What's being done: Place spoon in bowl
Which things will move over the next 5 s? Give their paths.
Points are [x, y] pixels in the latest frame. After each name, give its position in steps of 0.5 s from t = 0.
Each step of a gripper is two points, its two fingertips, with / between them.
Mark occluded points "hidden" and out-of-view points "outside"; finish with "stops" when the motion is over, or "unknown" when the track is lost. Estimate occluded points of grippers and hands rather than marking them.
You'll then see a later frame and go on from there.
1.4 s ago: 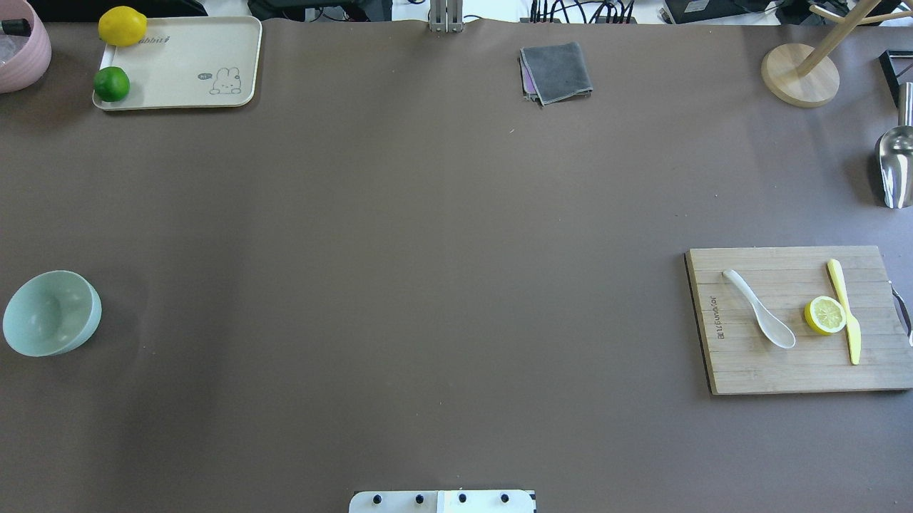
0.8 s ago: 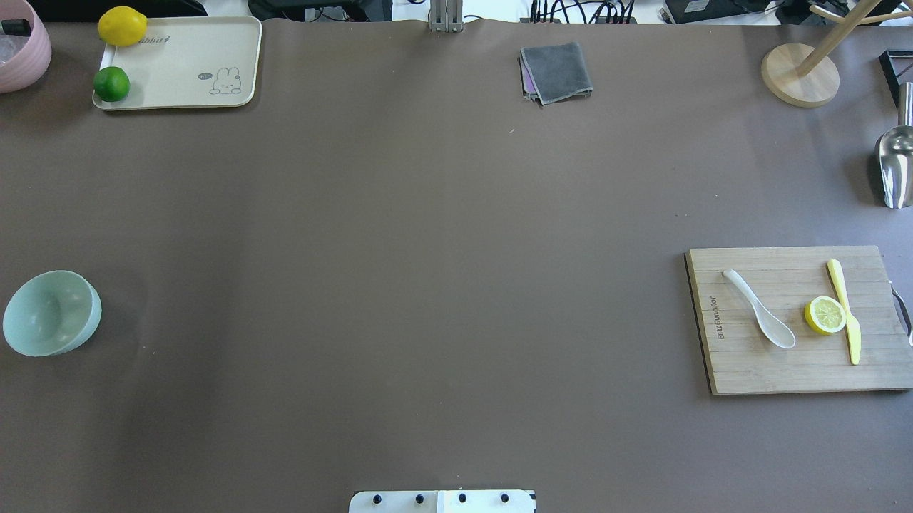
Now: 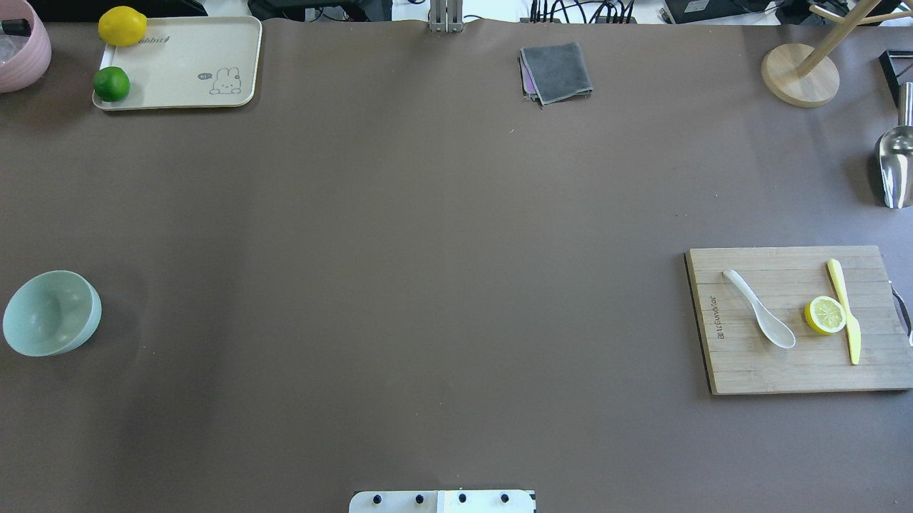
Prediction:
light green bowl: [51, 313] [51, 313] [51, 313] [51, 313] [51, 313] [51, 313] [51, 313] [51, 313] [51, 313] [51, 313] [73, 304]
robot's left gripper: outside outside outside outside outside outside outside outside/[26, 277] [4, 286]/[39, 301] [17, 304]/[40, 316] [46, 310]/[47, 311]
robot's right gripper: outside outside outside outside outside outside [903, 175]/outside [864, 188]/[911, 181] [830, 195]/[874, 184] [808, 197]/[851, 185] [806, 198]/[850, 186]

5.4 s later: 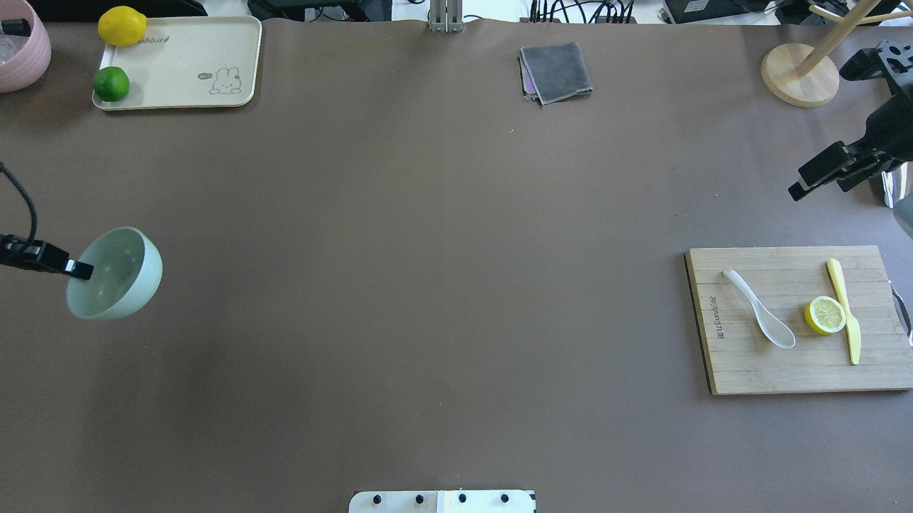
light green bowl: [114, 274] [274, 197] [371, 222] [439, 248] stops
robot's left gripper: [92, 273]/[94, 273] [238, 199]/[241, 199] [372, 237]/[374, 237] [400, 255]/[402, 255] [377, 237]/[410, 235] [281, 172]/[339, 167] [254, 150]/[313, 155] [245, 150]/[303, 156] [238, 156]/[296, 162] [216, 169]/[273, 177] [78, 153]/[133, 179]
robot's right gripper: [792, 196]/[838, 188] [775, 194]/[824, 187] [772, 192]/[821, 184] [769, 189]/[818, 181] [761, 189]/[811, 183] [719, 227]/[765, 214] [726, 263]/[768, 245] [724, 290]/[765, 270] [731, 299]/[760, 284] [741, 295]/[750, 290] [735, 290]/[742, 286]

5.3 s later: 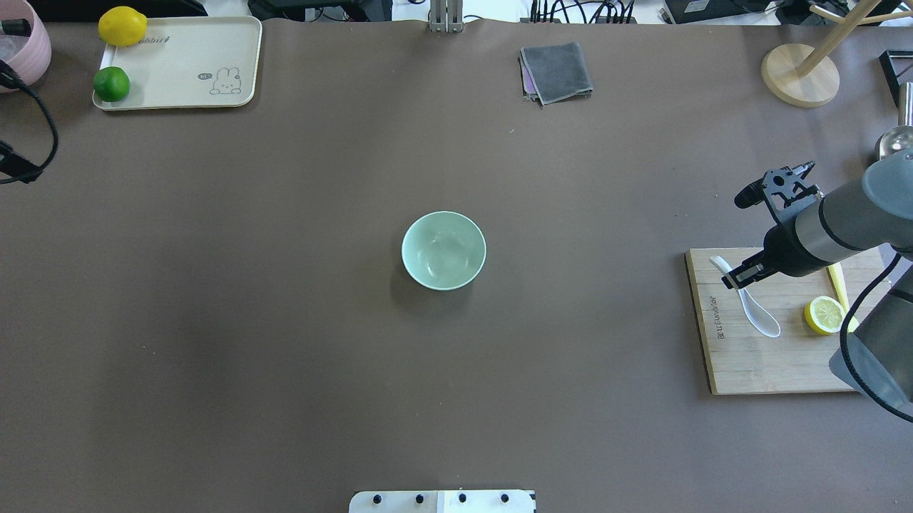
white soup spoon: [750, 302] [673, 235] [553, 211] [482, 211] [448, 210] [444, 214] [442, 230] [441, 244] stops
robot's left gripper: outside/[33, 175] outside outside outside outside outside outside outside outside outside outside
robot's right gripper: [725, 281]/[732, 277] [659, 215]/[667, 212] [540, 178]/[550, 178] [466, 182]/[477, 182] [442, 184]/[453, 183] [436, 188]/[447, 188] [435, 198]/[445, 197] [419, 198]/[458, 198] [487, 143]/[547, 142] [725, 104]/[783, 97] outside

